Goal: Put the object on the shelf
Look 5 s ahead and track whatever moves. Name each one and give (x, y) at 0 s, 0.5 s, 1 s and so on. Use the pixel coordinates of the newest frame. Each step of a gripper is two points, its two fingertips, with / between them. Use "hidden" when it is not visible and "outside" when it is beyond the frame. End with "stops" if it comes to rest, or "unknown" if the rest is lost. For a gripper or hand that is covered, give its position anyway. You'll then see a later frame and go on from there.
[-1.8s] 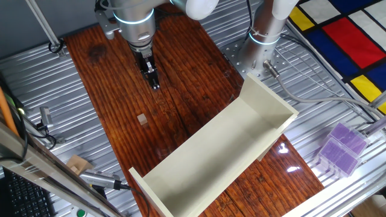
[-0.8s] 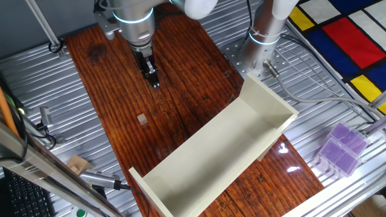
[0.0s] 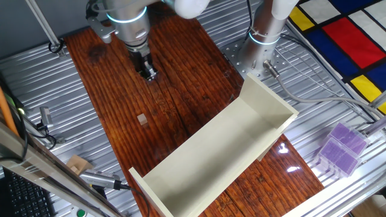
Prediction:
gripper: (149, 82)/(147, 79) (140, 91)/(139, 91) (146, 107)/(139, 100) (145, 116)/(137, 106) (143, 122)/(135, 111) (143, 121)/(135, 111) (143, 121)/(135, 111) (143, 121)/(135, 111) (144, 122)/(136, 112) (144, 123)/(137, 113) (142, 120)/(138, 115)

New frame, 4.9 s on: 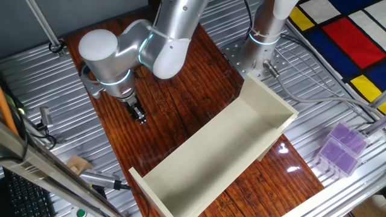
small wooden block: (142, 119) (141, 112) (148, 109) (157, 114) (160, 115) (163, 114) (178, 114) (198, 119) (202, 133) (202, 137) (202, 137)
gripper: (142, 121)/(139, 116) (142, 113)/(138, 109) (149, 110)/(145, 105) (159, 115)/(156, 109) (160, 115)/(157, 109) (161, 115)/(155, 110) (177, 113)/(171, 109) (198, 119)/(193, 113) (203, 135)/(199, 128) (205, 138)/(200, 132) (206, 139)/(198, 129)

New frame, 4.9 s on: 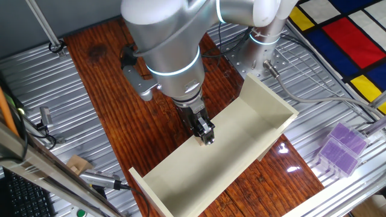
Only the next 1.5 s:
gripper: (206, 138)/(197, 128) (205, 126)/(188, 109) (179, 111)/(170, 101) (158, 96)/(158, 95)

